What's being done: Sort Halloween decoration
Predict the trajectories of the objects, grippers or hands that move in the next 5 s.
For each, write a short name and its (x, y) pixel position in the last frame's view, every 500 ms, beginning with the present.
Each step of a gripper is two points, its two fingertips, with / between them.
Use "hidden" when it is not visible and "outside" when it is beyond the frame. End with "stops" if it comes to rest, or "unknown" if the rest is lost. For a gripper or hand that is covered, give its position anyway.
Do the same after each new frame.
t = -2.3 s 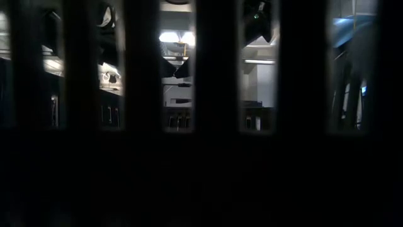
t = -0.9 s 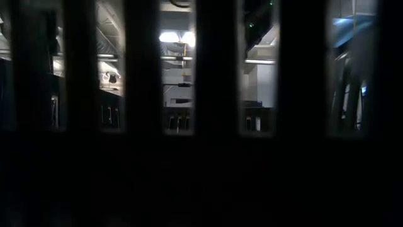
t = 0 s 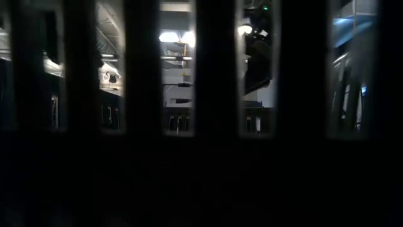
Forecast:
left gripper: (85, 85)/(93, 79) (122, 85)/(134, 76) (134, 88)/(146, 79) (139, 92)/(150, 82) (139, 93)/(150, 84) (139, 93)/(150, 84) (139, 93)/(150, 84) (139, 91)/(150, 82) (139, 79)/(150, 69) (170, 71)/(177, 60) (184, 68)/(189, 58)
right gripper: (227, 98)/(241, 98) (229, 100)/(242, 98) (241, 106)/(255, 106) (258, 111)/(273, 115) (282, 115)/(297, 119) (290, 121)/(305, 123) (290, 123)/(302, 125) (246, 113)/(257, 116) (217, 76)/(227, 81) (205, 71)/(215, 77) (198, 69)/(210, 76)

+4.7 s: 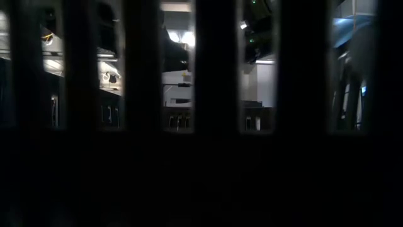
left gripper: (183, 68)/(188, 57) (185, 67)/(189, 59) (186, 66)/(190, 59) (139, 74)/(146, 67) (91, 82)/(103, 76) (97, 69)/(108, 61) (124, 47)/(134, 36) (106, 48)/(114, 31) (112, 51)/(117, 48) stops
right gripper: (200, 69)/(211, 76) (196, 69)/(208, 76) (190, 68)/(205, 76) (204, 74)/(219, 78) (218, 80)/(234, 81) (252, 68)/(266, 71) (297, 52)/(310, 55) (324, 57)/(340, 50) outside outside outside

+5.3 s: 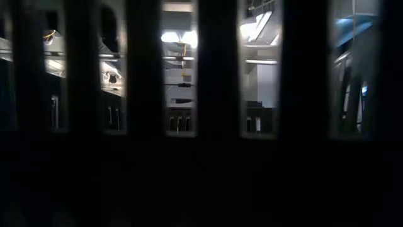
right gripper: outside outside outside (277, 54)/(291, 57) (309, 44)/(321, 47) outside outside (315, 57)/(331, 57) (257, 56)/(268, 54) (275, 55)/(287, 52) (316, 54)/(331, 51)

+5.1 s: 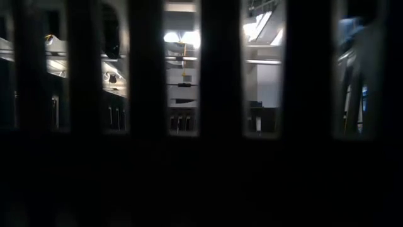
right gripper: (324, 54)/(340, 50) outside outside outside outside outside outside outside (324, 57)/(339, 54) (254, 46)/(262, 51) (284, 33)/(302, 45)

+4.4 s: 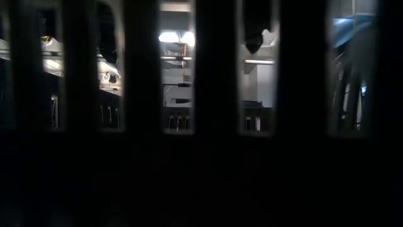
left gripper: (111, 64)/(117, 61) (111, 64)/(117, 62) (111, 64)/(117, 62) (111, 64)/(117, 62) (111, 64)/(117, 62) (111, 64)/(117, 62) (110, 65)/(116, 62) (107, 72)/(115, 66) (106, 76)/(115, 71) (106, 80)/(115, 76) (106, 84)/(116, 81)
right gripper: (249, 50)/(255, 54) (271, 28)/(290, 41) (337, 54)/(353, 60) (363, 93)/(375, 93) (363, 92)/(375, 93) (360, 86)/(372, 89) (329, 65)/(344, 64) (248, 75)/(261, 73) (212, 81)/(222, 81) (190, 83)/(197, 86) (168, 85)/(173, 91)

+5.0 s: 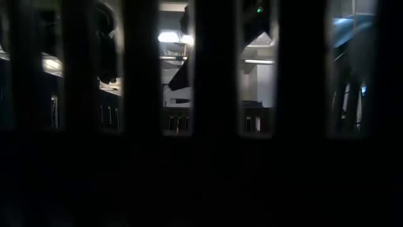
left gripper: (106, 84)/(116, 81) (94, 71)/(106, 65) (50, 69)/(57, 67) (45, 74)/(53, 72) (45, 74)/(53, 72) (45, 74)/(53, 72) (45, 74)/(53, 72) (45, 74)/(53, 72) (45, 74)/(53, 72) (46, 74)/(53, 72) (50, 73)/(58, 70)
right gripper: (168, 85)/(173, 91) (247, 47)/(253, 49) (245, 47)/(250, 49) (247, 58)/(253, 59) (270, 102)/(279, 100) (331, 109)/(347, 112) (342, 109)/(357, 110) (318, 72)/(334, 74) (272, 52)/(283, 55) (240, 54)/(249, 55) (248, 51)/(262, 49)

